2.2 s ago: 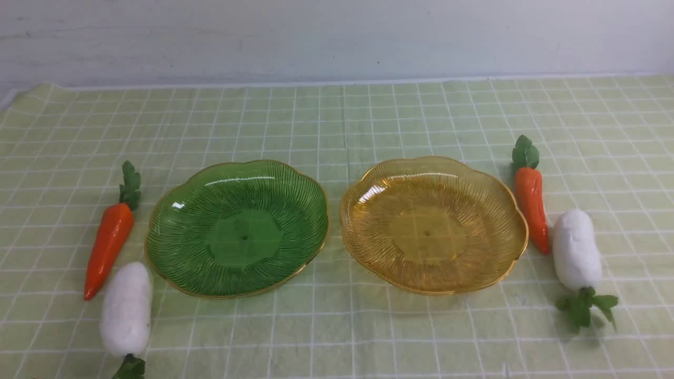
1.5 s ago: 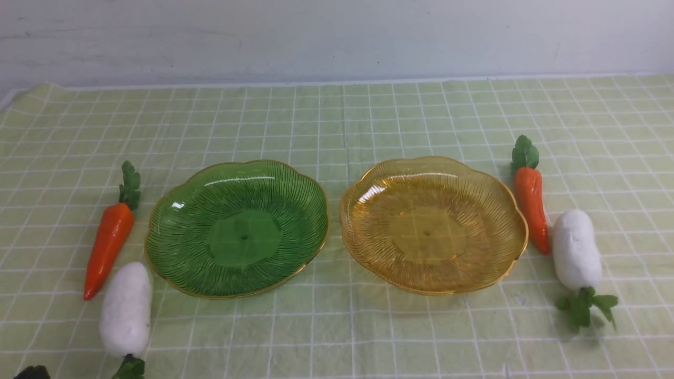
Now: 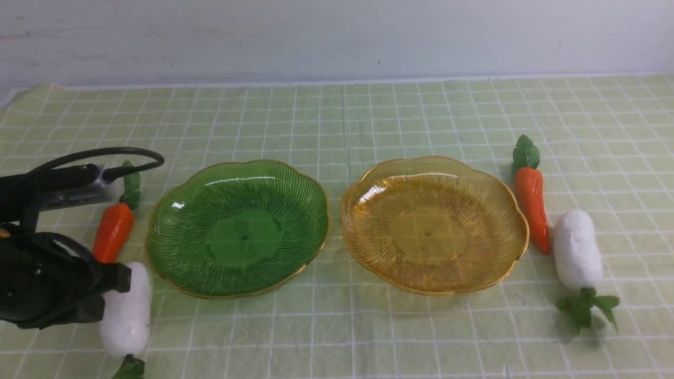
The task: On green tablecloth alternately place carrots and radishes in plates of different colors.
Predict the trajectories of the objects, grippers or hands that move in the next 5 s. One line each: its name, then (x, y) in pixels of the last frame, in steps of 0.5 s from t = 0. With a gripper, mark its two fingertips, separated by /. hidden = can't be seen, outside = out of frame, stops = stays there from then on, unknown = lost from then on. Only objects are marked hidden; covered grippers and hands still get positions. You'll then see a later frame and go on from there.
white radish with leaves: (126, 319) (126, 319) (116, 292) (145, 241) (207, 216) (225, 230) (241, 225) (238, 226) (227, 229) (222, 230) (216, 230)
white radish with leaves: (580, 265) (580, 265) (580, 265) (580, 265) (580, 265) (581, 239) (481, 196) (314, 201) (283, 218) (271, 222) (259, 226)
orange carrot with leaves: (113, 232) (113, 232) (113, 232) (113, 232) (113, 232) (113, 232) (113, 232) (113, 232) (144, 214) (224, 171) (303, 128)
robot's left gripper: (98, 312)/(98, 312) (99, 300)/(146, 300) (103, 353)/(142, 352) (142, 231)/(182, 234) (197, 222)/(231, 226) (176, 201)/(213, 210) (68, 152)/(68, 152) (77, 223)/(80, 223) (71, 241)/(110, 234) (90, 260)/(107, 258) (241, 145)/(257, 145)
robot's right gripper: outside outside (663, 242)/(663, 242) (626, 159)/(627, 160) (562, 196)/(591, 198) (570, 241)/(602, 241) (473, 140)/(503, 146) (283, 178)/(310, 178) (269, 154)/(312, 151) outside (584, 73)/(584, 73)

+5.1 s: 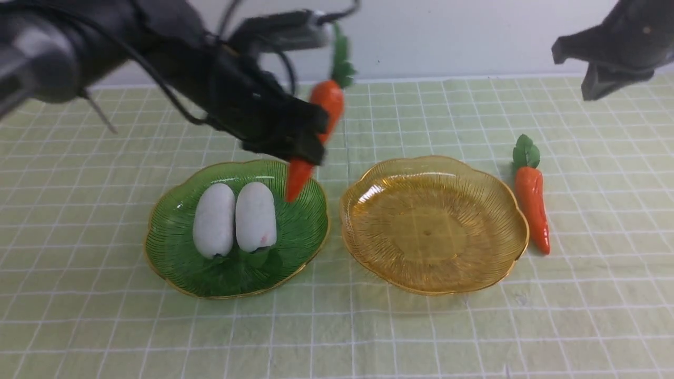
orange carrot with leaves: (319, 119) (388, 183) (427, 220) stops
orange carrot with leaves: (531, 195) (537, 195) (559, 159) (498, 180) (455, 227) stops
robot's left gripper: (293, 155)/(309, 156) (411, 236)/(434, 239) (357, 190)/(365, 190) (217, 89)/(217, 89) (115, 251)/(115, 251) (114, 241)/(114, 241) (122, 234)/(122, 234) (73, 295)/(73, 295) (70, 298)/(70, 298) (38, 339)/(38, 339) outside
robot's right gripper: (587, 90)/(589, 90) (523, 177)/(556, 181) (544, 158)/(565, 161) (480, 182)/(501, 183) (483, 160)/(519, 160) outside outside outside outside stops

